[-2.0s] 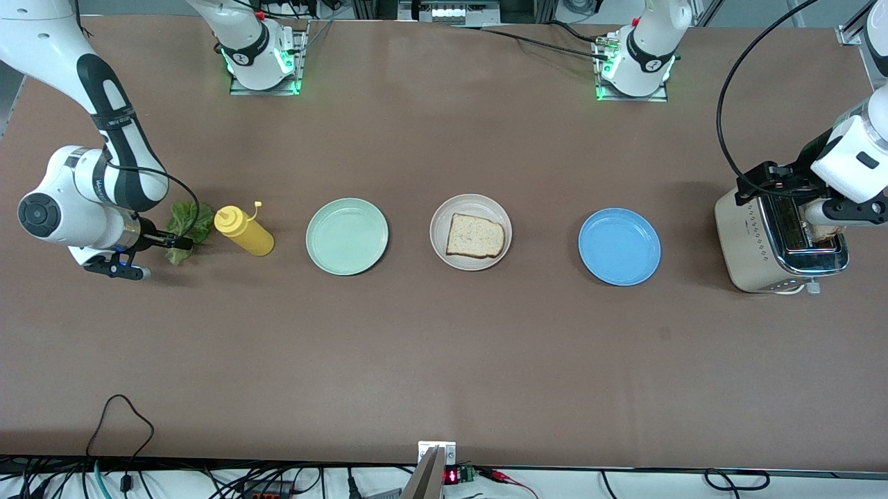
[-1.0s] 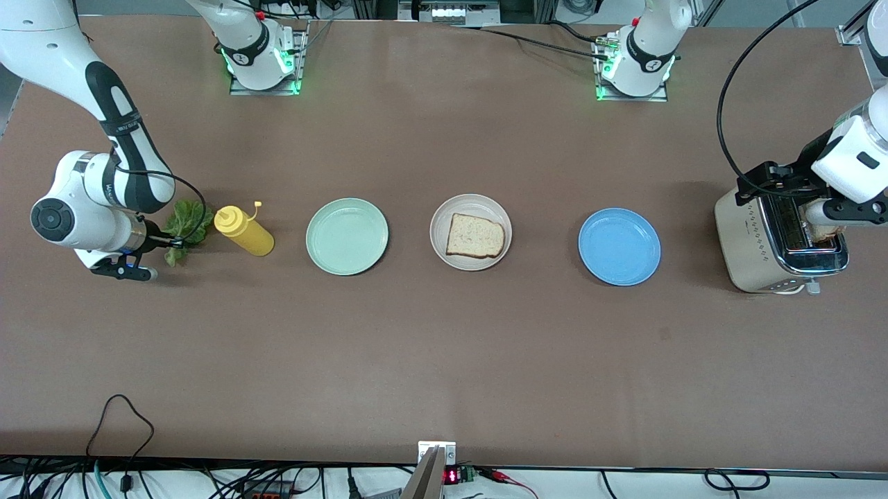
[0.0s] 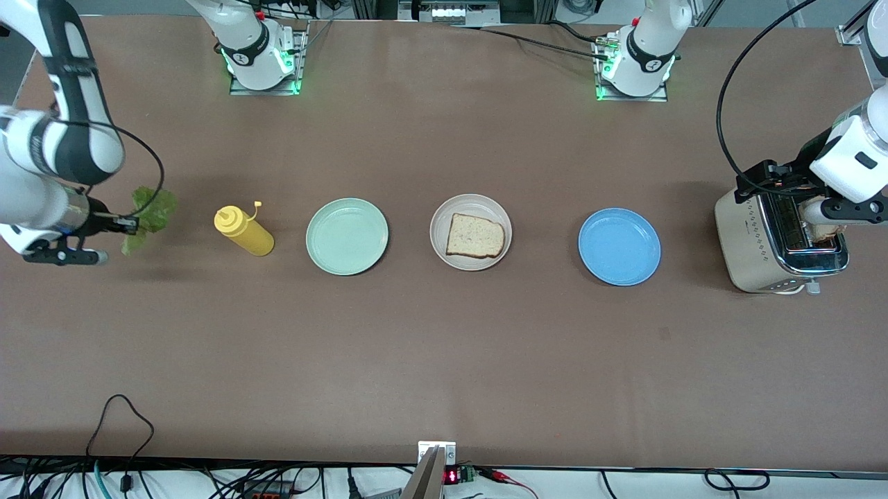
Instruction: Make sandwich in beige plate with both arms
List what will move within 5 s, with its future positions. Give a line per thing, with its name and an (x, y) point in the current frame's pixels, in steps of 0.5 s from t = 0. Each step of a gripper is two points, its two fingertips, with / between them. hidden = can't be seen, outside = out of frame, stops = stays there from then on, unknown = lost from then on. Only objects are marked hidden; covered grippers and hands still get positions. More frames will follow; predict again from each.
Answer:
green lettuce leaf: (148, 218) (156, 184) (253, 190) (349, 201) (418, 227) (457, 242) (475, 252) (482, 252) stops
robot's right gripper: (131, 231)/(132, 231) (135, 201)/(137, 201) (221, 198)/(222, 199) (325, 211)/(326, 212) (394, 230)/(394, 231) (430, 236)/(430, 238) (459, 247)/(459, 249) (464, 248)/(464, 249) (466, 241)/(466, 245) (465, 235)/(465, 251) (454, 220)/(457, 256)

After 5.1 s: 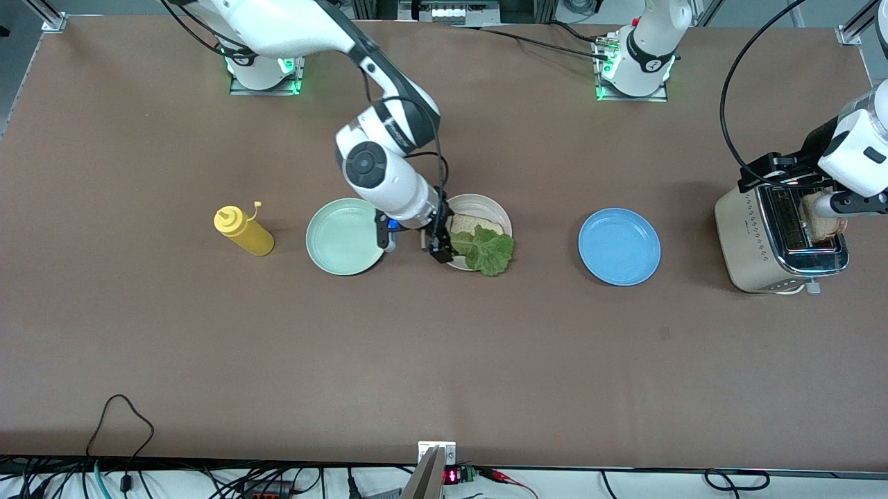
pale toast slice: (816, 222) (816, 222) (818, 220) (819, 218) (818, 218) (817, 218) (817, 218) (816, 218) (828, 214) (838, 197) (691, 209)
robot's left gripper: (741, 187)/(795, 183) (732, 199)/(784, 196) (771, 219)/(819, 218) (829, 238)/(874, 235) (849, 224)/outside (818, 222)/(857, 225) (810, 217)/(845, 220) (819, 219)/(827, 220) (847, 213)/(853, 214) (861, 187)/(866, 189) (679, 199)/(682, 202)
robot's right gripper: (450, 218)/(454, 255) (356, 205)/(377, 240) (210, 205)/(247, 226) (75, 197)/(126, 201) (13, 161)/(72, 166) (34, 171)/(89, 175) (29, 160)/(83, 164) (41, 164)/(92, 168) (42, 166)/(93, 170) (38, 165)/(89, 169) (34, 164)/(85, 170)

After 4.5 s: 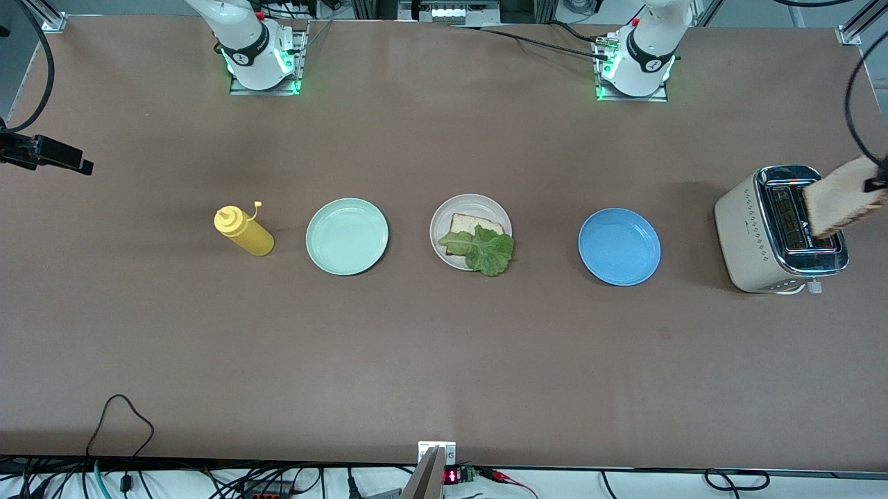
pale toast slice: (844, 197) (697, 208) (550, 220) (503, 226) (479, 231) (484, 234) (484, 230) (483, 230) (481, 231) (483, 232) (489, 233)
robot's left gripper: (864, 188)/(870, 190) (686, 199)/(690, 201) (551, 219)/(554, 220) (508, 234)/(510, 234) (492, 232)/(494, 233) (503, 234)/(504, 236) (500, 230)/(501, 232) (499, 230)/(500, 231) (495, 232)/(497, 234) (491, 231)/(497, 242) (500, 238)/(507, 252)

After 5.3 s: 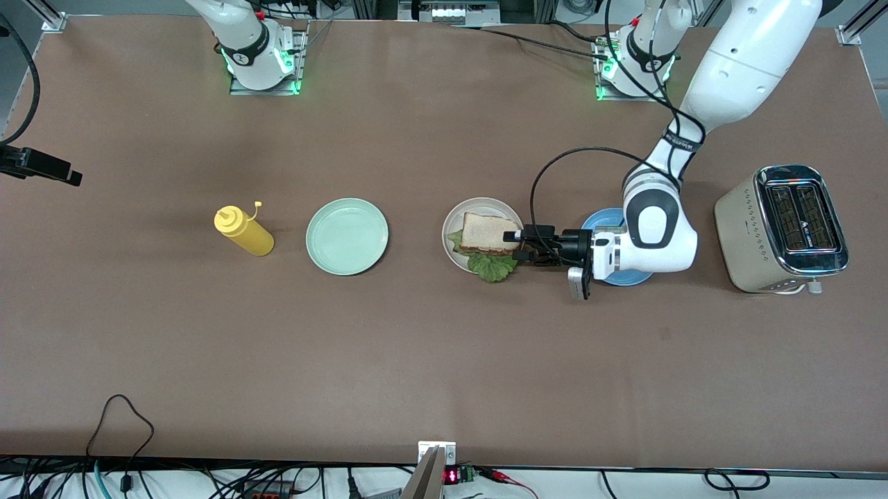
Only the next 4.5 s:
robot's left gripper: (503, 237)/(511, 254) (525, 242)/(536, 260) (582, 246)/(601, 265) (644, 255)/(675, 269) (697, 268)/(741, 277) (754, 251)/(808, 251) (782, 210)/(840, 206) (776, 200)/(833, 198) (782, 194)/(838, 191) (772, 185)/(828, 184)
robot's right gripper: (28, 173)/(78, 180) (28, 173)/(78, 180) (27, 173)/(77, 180) (23, 170)/(74, 177) (17, 167)/(69, 174) (19, 168)/(72, 174) (37, 172)/(91, 175) (45, 173)/(99, 176) (54, 169)/(109, 172) (52, 169)/(108, 172)

